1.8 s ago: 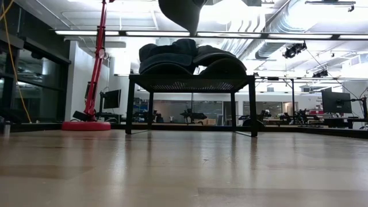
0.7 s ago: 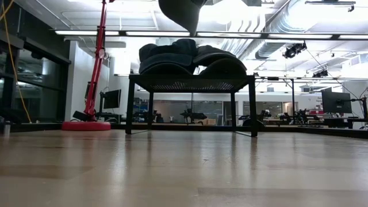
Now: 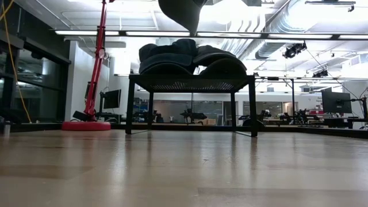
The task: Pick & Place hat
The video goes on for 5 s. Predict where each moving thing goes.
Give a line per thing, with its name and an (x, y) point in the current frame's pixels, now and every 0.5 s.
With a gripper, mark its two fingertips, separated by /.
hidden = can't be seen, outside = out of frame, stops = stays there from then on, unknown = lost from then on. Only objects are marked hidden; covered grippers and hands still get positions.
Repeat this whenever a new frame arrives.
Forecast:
gray baseball cap: (183, 6) (183, 6) (183, 6) (183, 6) (182, 6) (182, 6) (184, 7) (192, 6) (215, 3) (218, 9) (217, 17)

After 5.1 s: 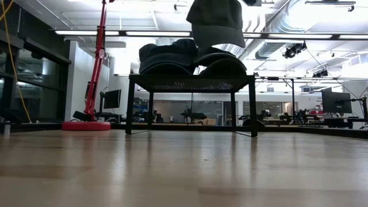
gray baseball cap: (216, 19) (216, 33) (216, 37) (216, 41) (216, 45) stops
robot's left gripper: outside outside outside outside outside outside outside outside outside (114, 1)/outside (101, 34)/(100, 17)
robot's right gripper: outside (216, 10)/(216, 11) (218, 16)/(218, 17) (216, 28)/(216, 28) (214, 44)/(214, 44) (212, 49)/(213, 51) (214, 33)/(219, 37) (232, 2)/(234, 8) outside/(248, 4) outside/(253, 11) (258, 10)/(255, 23)

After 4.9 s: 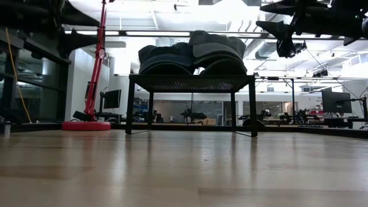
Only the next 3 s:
robot's left gripper: (102, 30)/(100, 12) (101, 53)/(101, 36) (101, 55)/(101, 38) (101, 55)/(101, 39) (101, 56)/(100, 43) stops
robot's right gripper: (258, 10)/(255, 22) (262, 13)/(258, 26) (272, 18)/(267, 31) (273, 33)/(269, 44) (280, 56)/(277, 66) (282, 62)/(279, 72) (282, 63)/(279, 73)

